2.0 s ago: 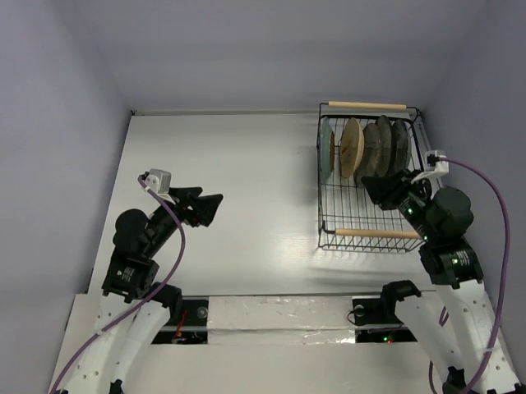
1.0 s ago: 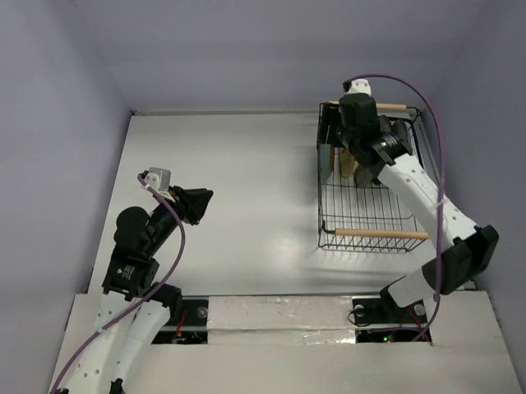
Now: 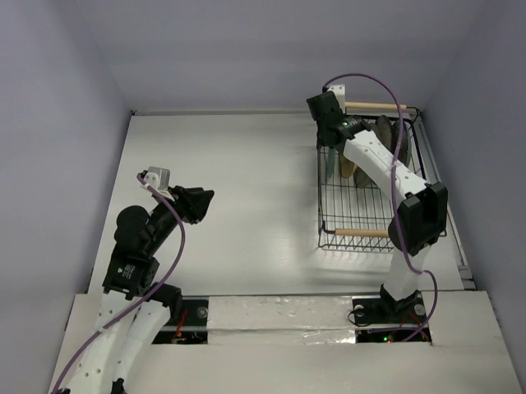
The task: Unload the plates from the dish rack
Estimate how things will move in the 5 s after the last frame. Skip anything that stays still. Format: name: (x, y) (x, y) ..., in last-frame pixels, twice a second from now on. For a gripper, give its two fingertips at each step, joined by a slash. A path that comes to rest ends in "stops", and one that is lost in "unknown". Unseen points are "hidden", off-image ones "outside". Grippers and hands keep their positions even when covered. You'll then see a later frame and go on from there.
teal plate: (330, 151) (334, 152) (340, 143) (353, 104) (234, 143) (211, 174) (209, 186) stops
right gripper: (325, 144)/(332, 145) (329, 144)/(335, 145) (338, 139)/(343, 140) (370, 119)/(374, 123) (254, 135)/(258, 140) (228, 167)/(233, 172) (219, 180)/(236, 186) (239, 178)/(254, 183) (320, 146)/(333, 151) (338, 149)/(352, 151) (344, 147)/(352, 149)

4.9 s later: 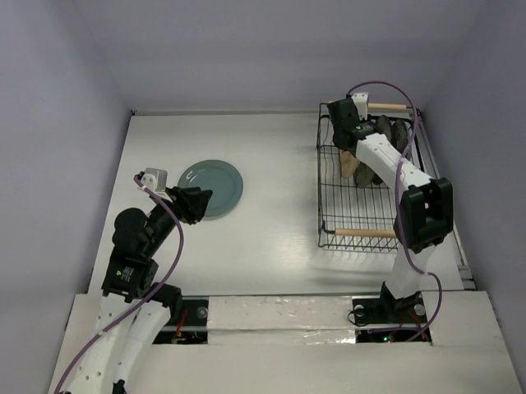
tan plate with bird pattern: (352, 148) (355, 147) (362, 138) (346, 126) (235, 167) (207, 182) (206, 185) (205, 185) (203, 184) (208, 186) (210, 187)
left gripper: (201, 188)/(213, 191) (201, 188)/(213, 191) (201, 188)/(213, 191) (200, 188)/(212, 191) (196, 187)/(210, 190) (197, 186)/(209, 190) (196, 185)/(208, 188) (190, 184)/(203, 185) (179, 183)/(202, 184) (178, 184)/(203, 186) (192, 189)/(200, 190)
right gripper: (343, 148)/(352, 149) (347, 144)/(353, 145) (360, 140)/(365, 142) (363, 146)/(367, 150) (255, 167)/(259, 170) (227, 178)/(232, 182) (220, 179)/(232, 185) (207, 179)/(225, 185) (212, 176)/(225, 182) (222, 176)/(238, 179) (326, 155)/(338, 160)

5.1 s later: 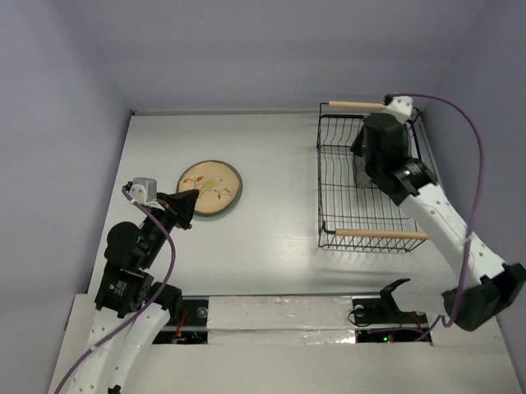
gray plate with deer pattern: (367, 155) (367, 155) (367, 155) (368, 155) (377, 140) (321, 146) (239, 161) (217, 177) (211, 183) stops
right gripper: (351, 149)/(362, 155) (356, 163)/(369, 164) (360, 160)/(368, 162) (363, 157)/(368, 159) (375, 149)/(380, 152) (328, 153)/(333, 157) (259, 163)/(264, 167) (235, 180)/(240, 183) (222, 181)/(236, 189) (223, 189)/(239, 192) (281, 157)/(283, 168)

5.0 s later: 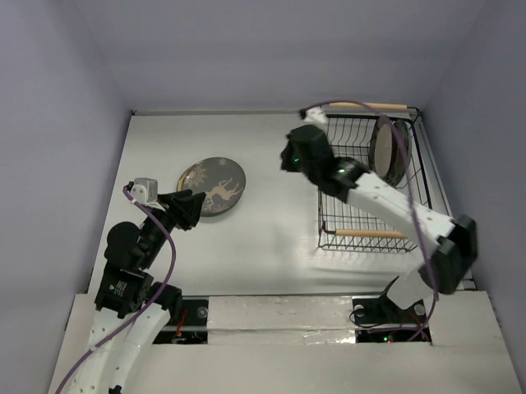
cream plate with dark metallic rim: (381, 149) (381, 149) (381, 150) (381, 152) (320, 155) (245, 157) (219, 177) (217, 178) (213, 180) stops
right gripper: (281, 157)/(283, 168) (355, 157)/(366, 162) (372, 155)/(381, 158) (372, 155)/(379, 158) (323, 159)/(329, 163) (263, 165)/(268, 169) (237, 184)/(242, 188) (235, 186)/(239, 189) (228, 186)/(235, 190) (220, 189)/(239, 192) (227, 194)/(246, 196)

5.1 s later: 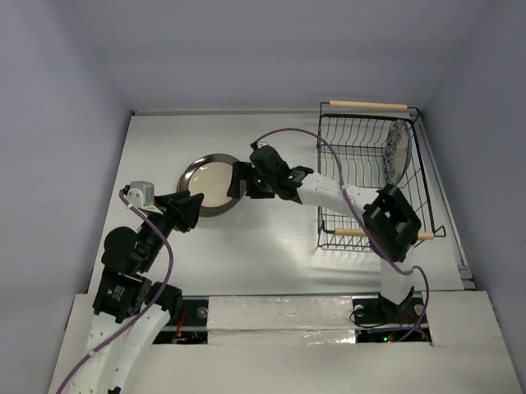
white plate with blue floral rim: (397, 154) (397, 154) (397, 154) (397, 153) (397, 149) (403, 140) (351, 107) (242, 166) (221, 177) (213, 179) (213, 182)
left gripper: (189, 190)/(204, 195) (189, 191)/(204, 195) (190, 191)/(205, 196) (190, 192)/(205, 197) (190, 192)/(204, 197) (188, 193)/(203, 197) (192, 193)/(196, 195) (185, 192)/(198, 194) (184, 191)/(198, 193) (183, 190)/(199, 193) (171, 186)/(193, 189)
right gripper: (228, 195)/(247, 196) (316, 152)/(321, 162) (380, 156)/(395, 159) (383, 157)/(395, 158) (387, 152)/(392, 154) (392, 144)/(398, 146) (369, 133)/(372, 138) (264, 170)/(269, 174) (239, 178)/(249, 182) (228, 180)/(245, 185) (266, 179)/(285, 181)

